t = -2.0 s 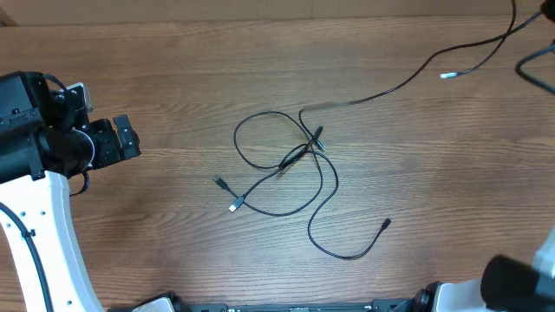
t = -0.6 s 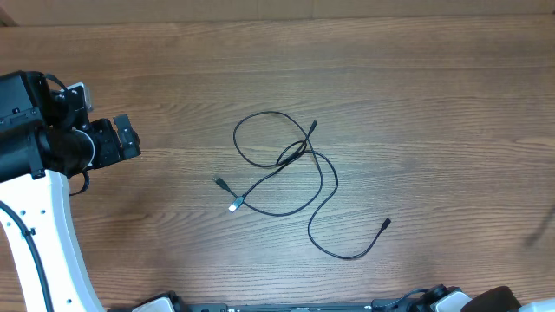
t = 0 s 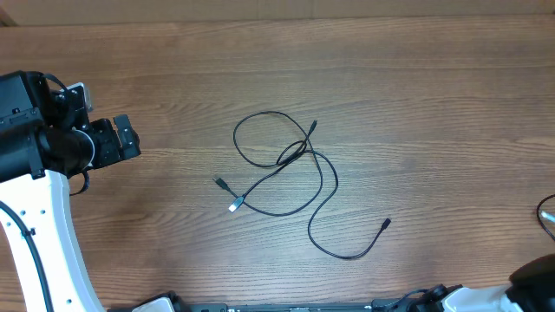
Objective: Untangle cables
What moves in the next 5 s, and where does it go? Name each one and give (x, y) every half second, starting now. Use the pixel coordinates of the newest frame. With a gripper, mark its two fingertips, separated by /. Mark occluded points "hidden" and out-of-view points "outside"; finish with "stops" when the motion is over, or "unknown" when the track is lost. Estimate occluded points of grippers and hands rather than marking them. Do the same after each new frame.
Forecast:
black cable with large USB plug: (313, 197) (313, 197) (313, 197) (313, 197) (313, 197) (313, 197) (313, 197) (315, 193) (310, 165) (283, 76) (347, 65)
black cable with black plugs: (275, 163) (275, 163) (275, 163) (275, 163) (275, 163) (275, 163) (275, 163) (274, 163) (273, 159) (271, 147) (271, 147)
robot's right gripper: outside outside outside (514, 87)/(538, 120) (371, 96)/(405, 114) (284, 139)/(321, 150) (279, 146)/(304, 156) (291, 154)/(291, 154) (271, 102)/(271, 102) outside outside

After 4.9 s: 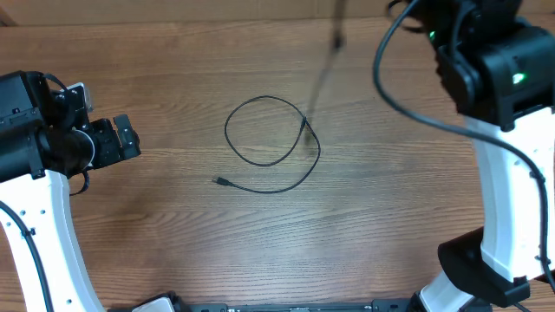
black cable with large USB plug: (329, 61) (418, 83) (508, 106) (515, 115) stops
black cable with black plugs: (271, 147) (271, 147) (271, 147) (271, 147) (271, 147) (271, 147) (271, 147) (271, 148) (284, 136) (356, 74) (455, 55)
robot's right gripper: outside outside outside outside (475, 60)/(503, 93) (332, 87)/(367, 85) (286, 126)/(315, 112) (287, 124)/(308, 113) (301, 109)/(301, 109) outside outside

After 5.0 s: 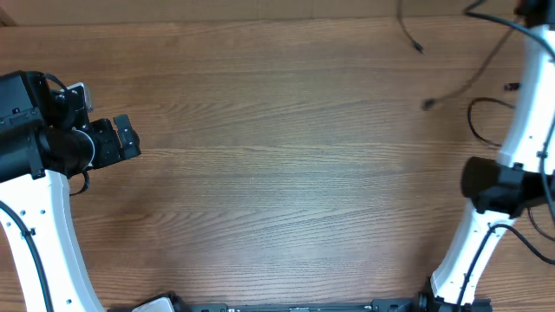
black cable with black plugs: (455, 55) (491, 71) (501, 97) stops
robot's left gripper: (89, 155)/(137, 138) (89, 155)/(137, 138) (89, 155)/(137, 138) (89, 155)/(137, 138) (89, 155)/(137, 138) (89, 155)/(137, 138) (89, 155)/(137, 138) (87, 148)/(135, 130) (131, 110)/(176, 103) (145, 149)/(187, 148) (152, 174)/(192, 172)
robot's right gripper: outside (539, 6)/(539, 6) (494, 24)/(533, 44) (440, 41)/(479, 59) (373, 53)/(417, 62) stops

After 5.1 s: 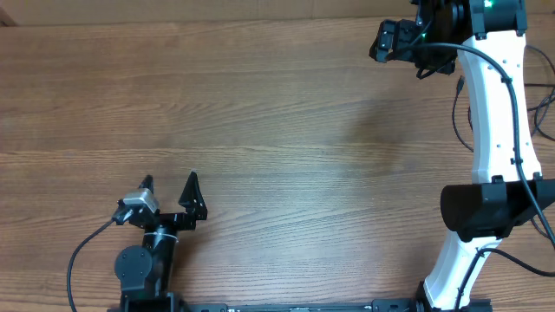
robot's right gripper: (374, 54)/(418, 62) (374, 54)/(418, 62) (374, 54)/(418, 62) (374, 54)/(418, 62) (375, 49)/(419, 57) (391, 1)/(444, 6) (396, 39)/(447, 43) (396, 123)/(442, 113) (388, 160)/(429, 153) (396, 174)/(437, 175) (404, 173)/(452, 172)

